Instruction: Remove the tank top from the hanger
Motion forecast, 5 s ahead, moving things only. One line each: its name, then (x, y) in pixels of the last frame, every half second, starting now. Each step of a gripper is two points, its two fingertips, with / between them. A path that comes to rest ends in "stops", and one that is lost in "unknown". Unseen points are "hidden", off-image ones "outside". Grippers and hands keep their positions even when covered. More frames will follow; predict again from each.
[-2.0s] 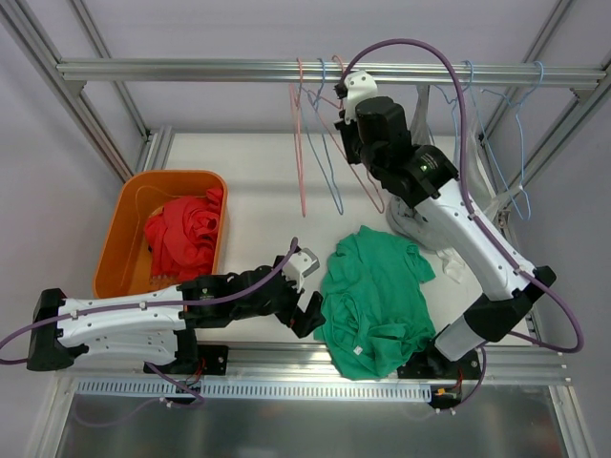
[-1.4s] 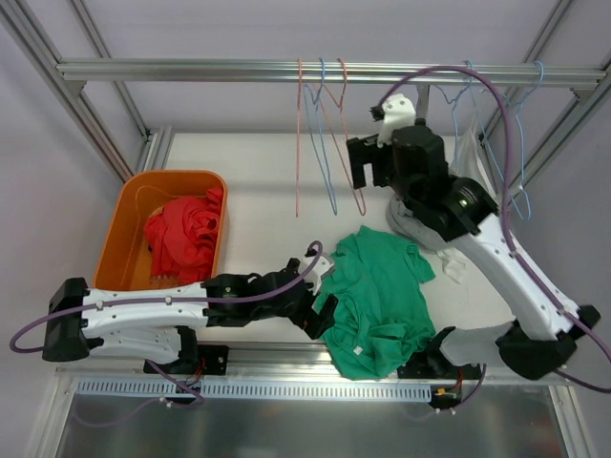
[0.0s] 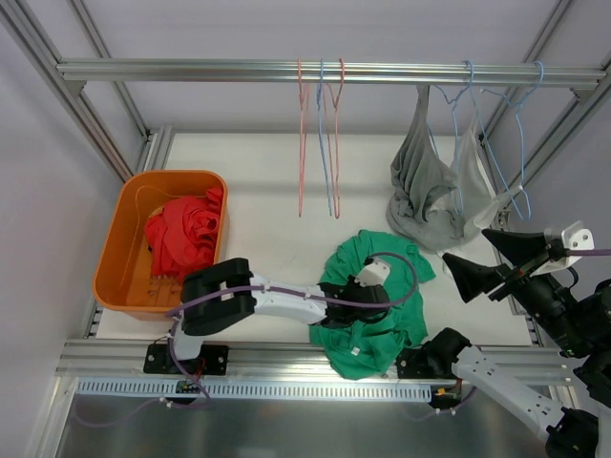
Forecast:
green tank top: (370, 302) (302, 294) (240, 245) (193, 186) (165, 215) (182, 240) (178, 243) (172, 240) stops
blue wire hanger: (450, 137) (450, 137) (450, 137) (450, 137) (450, 137) (450, 137) (450, 137) (450, 137) (450, 137) (443, 138) (449, 154)
robot's left gripper: (358, 300)/(359, 301) (269, 263)/(270, 263) (219, 182)/(220, 182) (129, 105)/(131, 104) (138, 160)/(139, 159) (185, 237)/(185, 236) (152, 218)/(182, 194) (195, 209)/(225, 212) (209, 231)/(234, 244) (213, 233)/(238, 243) (213, 213)/(238, 224)
robot's right gripper: (446, 252)/(484, 229) (446, 251)/(484, 228) (446, 248)/(484, 225) (445, 247)/(482, 223) (437, 247)/(473, 221) (402, 248)/(435, 223) (412, 227)/(452, 211) (438, 167)/(478, 162) (442, 150)/(454, 149) (441, 148)/(441, 148) (445, 141)/(445, 141)

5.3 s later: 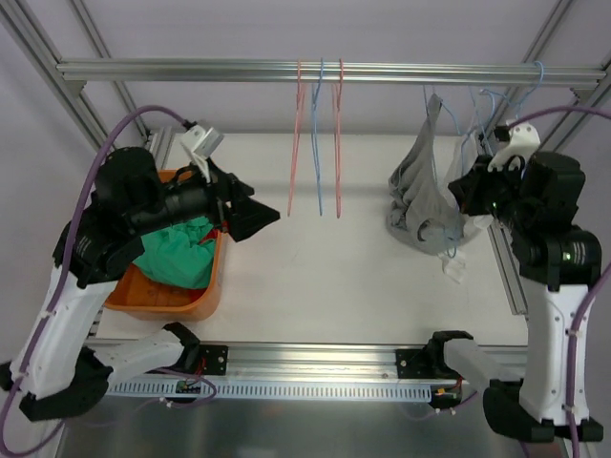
gray tank top: (423, 198) (423, 241) (421, 247) (421, 250) (420, 249) (420, 249) (419, 248) (417, 245) (415, 250) (419, 258) (421, 257)
blue wire hanger: (453, 162) (456, 235) (456, 244) (456, 247) (455, 246) (454, 245) (450, 245) (445, 248) (440, 256) (448, 254) (453, 250)
robot's left gripper: (256, 190)/(281, 212) (391, 183)/(417, 213) (411, 179)/(430, 199) (417, 185)/(423, 191) (408, 185)/(417, 195) (409, 184)/(417, 193) (410, 182)/(410, 182) (382, 165)/(383, 165) (363, 137)/(364, 137) (375, 169)/(396, 179) (410, 204)/(421, 215)
robot's right gripper: (453, 183)/(453, 183) (459, 264)/(460, 264) (458, 275)/(458, 275) (458, 278)/(458, 278) (460, 276)/(460, 276) (458, 276)/(458, 276) (455, 278)/(455, 278) (452, 278)/(452, 278) (450, 293)/(451, 293) (461, 284)/(461, 284) (461, 281)/(461, 281)

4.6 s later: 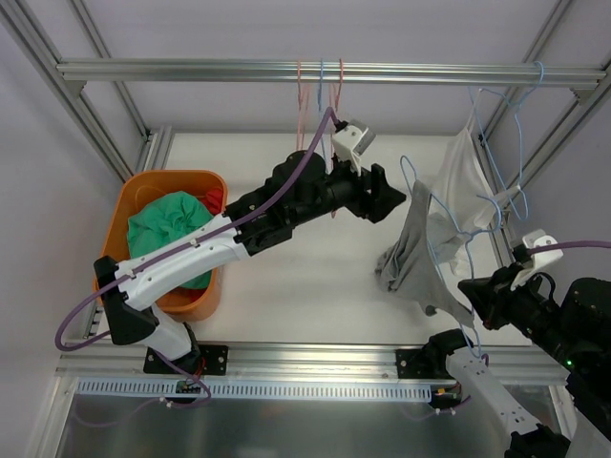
gray tank top: (421, 260) (421, 257) (420, 256) (420, 256) (420, 255) (420, 255) (420, 254) (419, 253) (408, 244) (412, 244) (414, 278)
blue wire hanger: (453, 250) (453, 250) (451, 250) (449, 247) (448, 245) (447, 244) (445, 243) (444, 241) (436, 246) (451, 263) (498, 188)
robot's left gripper: (385, 181)/(405, 196) (413, 206)/(423, 215) (422, 202)/(422, 202) (400, 198)/(408, 205) (407, 189)/(421, 204) (415, 192)/(422, 199) (415, 193)/(416, 194) (408, 190)/(411, 192) (387, 167)/(387, 168) (384, 143)/(385, 143) (402, 239)/(403, 239)
robot's right gripper: (462, 281)/(462, 281) (460, 281)/(461, 281) (457, 283)/(457, 282) (459, 279)/(459, 279) (458, 278)/(458, 278) (456, 277)/(456, 277) (455, 275)/(455, 275) (453, 273)/(453, 273) (448, 277)/(448, 277) (460, 304)/(460, 304) (479, 258)/(479, 258)

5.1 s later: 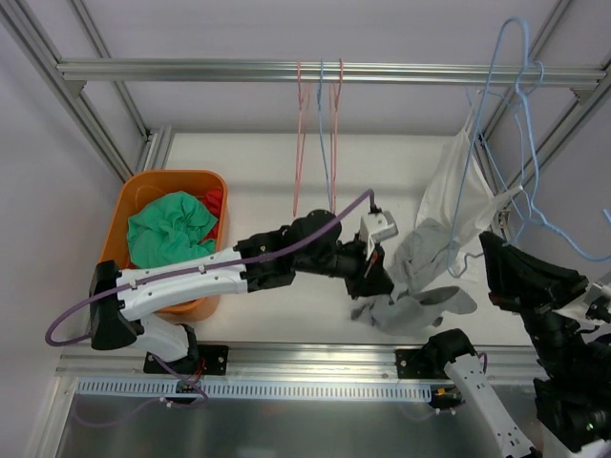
gray tank top: (414, 288) (396, 296) (390, 299) (390, 300) (390, 300) (390, 300) (389, 300) (384, 298) (319, 280) (256, 242) (197, 188)
blue wire hanger: (512, 164) (478, 152) (425, 172) (377, 129) (370, 132) (362, 136) (368, 136) (364, 136) stops
robot's left gripper: (396, 287)/(396, 288) (338, 295)/(339, 295) (309, 295)/(310, 296) (288, 285)/(315, 303) (291, 288)/(317, 306) (331, 289)/(355, 314) (381, 297)/(403, 324) (388, 313)/(389, 314) (304, 278)/(305, 279) (251, 209)/(252, 209) (165, 148)/(167, 147)
robot's right gripper: (486, 231)/(486, 231) (461, 215)/(461, 215) (426, 189)/(426, 189) (380, 139)/(380, 139) (372, 147)/(372, 147) (383, 170)/(423, 164) (455, 235)/(501, 233) (456, 248)/(501, 242) (452, 248)/(497, 242) (452, 241)/(496, 235) (443, 235)/(487, 228)

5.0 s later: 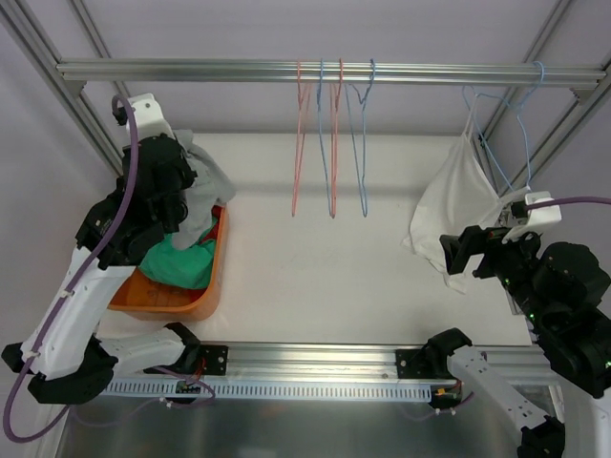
gray tank top: (198, 186) (191, 219) stops
white tank top: (453, 213) (453, 213) (453, 213) (453, 213) (452, 213) (448, 213) (445, 211) (440, 206) (431, 194) (423, 238) (414, 267)
blue wire hanger: (509, 141) (509, 141) (509, 141) (509, 141) (504, 141) (495, 139) (487, 138) (482, 138) (478, 143) (467, 213) (463, 240)
robot's left gripper: (169, 149)/(171, 149) (170, 198)/(171, 197) (180, 216)/(182, 215) (140, 191)/(176, 175) (190, 223)/(220, 231) (195, 224)/(224, 233) (199, 224)/(227, 233) (233, 189)/(259, 204) (264, 182)/(289, 205) (358, 168)/(380, 203) (404, 173)/(419, 200)
robot's right gripper: (444, 235)/(487, 228) (432, 223)/(474, 216) (420, 218)/(461, 209) (470, 168)/(521, 168) (508, 141)/(536, 144) (491, 136)/(505, 137) (492, 139)/(492, 139) (485, 134)/(485, 134) (483, 136)/(483, 136) (465, 245)/(465, 245) (472, 259)/(472, 258)

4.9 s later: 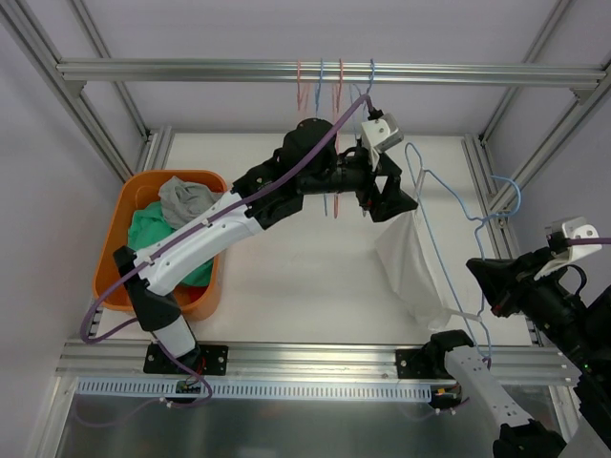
white tank top: (413, 267) (416, 267) (416, 267) (405, 247) (391, 265) (405, 291) (389, 307) (380, 308) stops
blue wire hanger: (463, 240) (462, 239) (462, 239) (453, 258) (471, 249) (475, 166) (491, 171) (464, 176) (431, 150) (415, 128) (412, 132)
robot's left gripper: (403, 173)/(418, 204) (412, 171)/(418, 181) (415, 172)/(415, 172) (382, 134)/(383, 134) (397, 150)/(398, 150) (396, 274)/(396, 274) (361, 313)/(361, 314) (328, 286)/(353, 310) (304, 293)/(329, 315) (303, 293)/(328, 316) (311, 294)/(336, 318)
robot's right gripper: (472, 259)/(472, 259) (471, 257)/(471, 257) (472, 257)/(472, 257) (459, 278)/(459, 278) (485, 280)/(485, 280) (477, 207)/(478, 207) (487, 197)/(487, 197) (459, 218)/(459, 218) (432, 141)/(432, 141) (415, 131)/(415, 131) (405, 144)/(422, 142)

